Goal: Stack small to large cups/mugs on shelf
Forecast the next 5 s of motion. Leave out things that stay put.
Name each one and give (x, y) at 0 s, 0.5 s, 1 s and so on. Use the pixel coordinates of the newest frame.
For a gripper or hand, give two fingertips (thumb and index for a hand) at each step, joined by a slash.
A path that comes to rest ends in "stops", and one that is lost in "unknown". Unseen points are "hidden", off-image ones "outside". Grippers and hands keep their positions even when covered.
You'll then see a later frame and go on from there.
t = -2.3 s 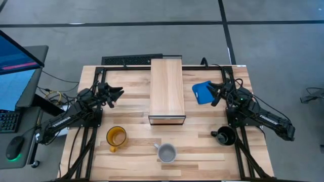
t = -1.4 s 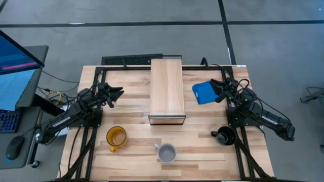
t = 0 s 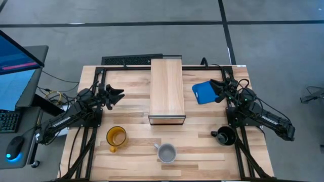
robot's left gripper: (125, 91)/(125, 95) (122, 88)/(122, 94) (112, 85)/(112, 92) (107, 85)/(106, 91) (115, 83)/(114, 91) (128, 92)/(126, 100) (128, 104)/(130, 111) (128, 123)/(131, 128) (122, 145)/(128, 146) (110, 159)/(119, 159) (105, 154)/(115, 154)

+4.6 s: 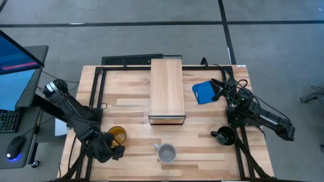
yellow mug: (117, 139) (117, 139) (117, 138) (118, 137) (118, 137) (118, 137) (118, 135) (118, 132) (118, 130) (119, 128) (121, 124)
robot's left gripper: (109, 159)/(119, 159) (106, 152)/(115, 153) (107, 148)/(116, 149) (114, 147)/(122, 149) (115, 147)/(123, 149) (114, 146)/(122, 148) (113, 144)/(120, 145) (112, 140)/(117, 141) (113, 138)/(117, 139) (114, 137)/(117, 138) (118, 132)/(121, 133)

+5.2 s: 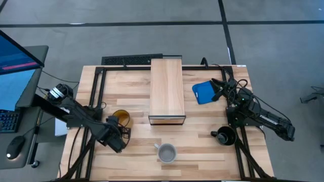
yellow mug: (123, 121) (124, 116) (123, 104) (128, 90) (137, 77) (143, 71) (151, 66) (157, 65) (159, 62) (161, 65) (160, 66)
robot's left gripper: (118, 129)/(121, 129) (120, 124)/(123, 124) (120, 112)/(123, 112) (123, 97)/(126, 98) (131, 85)/(133, 86) (135, 77)/(137, 78) (142, 71)/(143, 73) (149, 67)/(150, 69) (150, 64)/(150, 66) stops

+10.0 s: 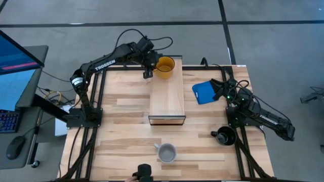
human hand: (138, 181)/(136, 177) (139, 180)/(138, 176) (138, 180)/(137, 176) (138, 180)/(136, 176) (135, 180)/(132, 175) (128, 181)/(125, 177) outside outside outside outside outside
robot's left gripper: (156, 63)/(156, 68) (157, 62)/(158, 67) (157, 62)/(158, 68) (156, 62)/(157, 70) (154, 63)/(155, 71) (148, 63)/(149, 71) (144, 72)/(147, 78) (148, 64)/(151, 71) (146, 94)/(144, 103) (156, 121)/(151, 131) (156, 137)/(152, 146)

